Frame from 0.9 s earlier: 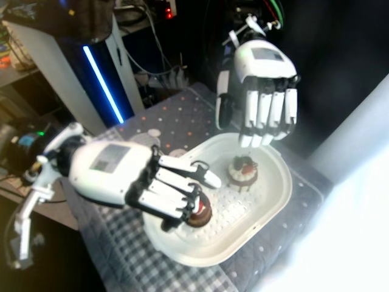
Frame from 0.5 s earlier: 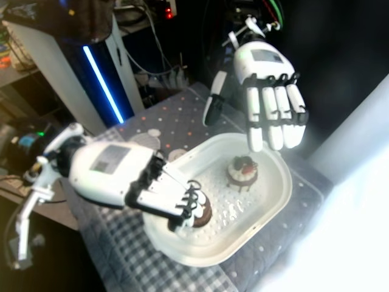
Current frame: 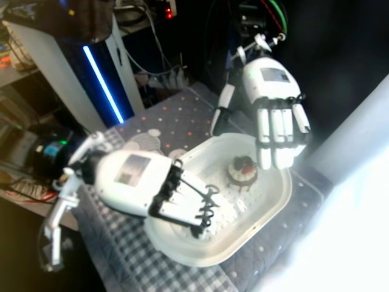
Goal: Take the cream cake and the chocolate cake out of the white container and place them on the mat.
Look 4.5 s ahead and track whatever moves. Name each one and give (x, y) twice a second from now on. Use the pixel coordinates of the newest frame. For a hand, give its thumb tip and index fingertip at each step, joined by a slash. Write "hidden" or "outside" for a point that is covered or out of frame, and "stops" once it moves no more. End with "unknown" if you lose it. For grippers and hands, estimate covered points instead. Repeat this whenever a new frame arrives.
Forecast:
cream cake with fruit topping: (243, 173) (243, 173) (242, 173) (242, 172) (241, 168) (239, 155) (223, 125) (199, 114) (187, 114) (185, 117)
brown chocolate cake: hidden hidden hidden hidden hidden (189, 193) (170, 171) (144, 155) (129, 150) (127, 151)
left robot hand: (173, 186)/(226, 204) (181, 191)/(232, 210) (184, 194)/(228, 212) (184, 198)/(217, 207) (183, 197)/(212, 203) (177, 189)/(206, 191) (152, 161)/(179, 159) (131, 146)/(152, 147) (119, 141)/(139, 145) (118, 133)/(144, 147)
right robot hand: (215, 134)/(265, 168) (214, 145)/(256, 183) (220, 153)/(256, 189) (226, 159)/(253, 185) (229, 161)/(251, 181) (228, 149)/(251, 165) (215, 118)/(234, 132) (192, 108)/(208, 120) (178, 108)/(196, 120) (171, 102)/(204, 125)

